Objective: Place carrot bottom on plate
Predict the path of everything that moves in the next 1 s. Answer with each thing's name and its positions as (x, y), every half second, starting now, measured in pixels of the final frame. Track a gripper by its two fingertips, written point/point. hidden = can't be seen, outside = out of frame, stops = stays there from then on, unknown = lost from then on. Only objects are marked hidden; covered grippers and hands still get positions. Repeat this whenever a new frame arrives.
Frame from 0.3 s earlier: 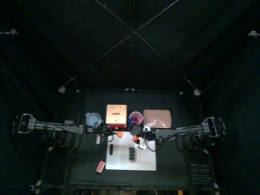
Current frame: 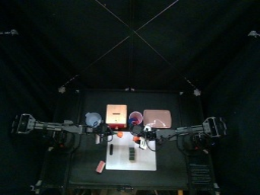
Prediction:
orange carrot bottom: (136, 139) (149, 133) (159, 119)
right gripper: (135, 142)/(138, 137) (147, 136)/(150, 131) (158, 121)/(161, 117)

